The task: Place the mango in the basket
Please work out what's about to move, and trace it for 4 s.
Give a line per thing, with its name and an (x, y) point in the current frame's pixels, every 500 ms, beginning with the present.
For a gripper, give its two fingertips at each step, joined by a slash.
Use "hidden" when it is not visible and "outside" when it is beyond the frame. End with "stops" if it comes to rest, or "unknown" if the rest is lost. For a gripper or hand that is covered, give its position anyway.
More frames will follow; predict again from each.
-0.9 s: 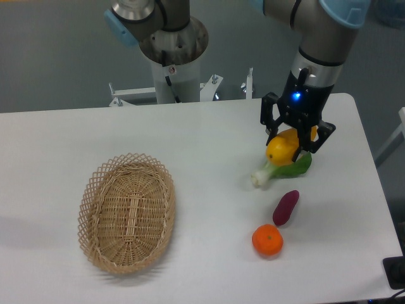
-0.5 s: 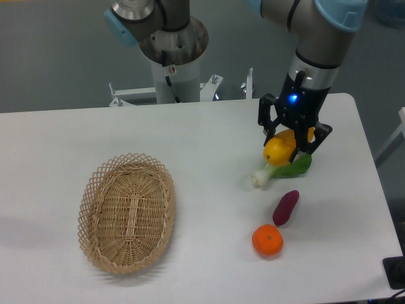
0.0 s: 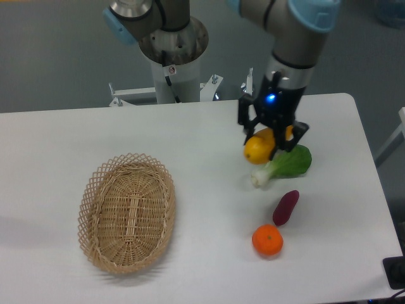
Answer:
yellow mango: (267, 144) (209, 170) (156, 199) (136, 212) (136, 216) (135, 220) stops
gripper: (274, 153)/(255, 142) (212, 181)/(192, 173) (160, 214)/(142, 208) (141, 226)/(123, 219) (135, 225)/(115, 216) (142, 226)/(111, 213) (179, 231)/(144, 219) (246, 210)/(208, 195) (282, 184)/(246, 163)

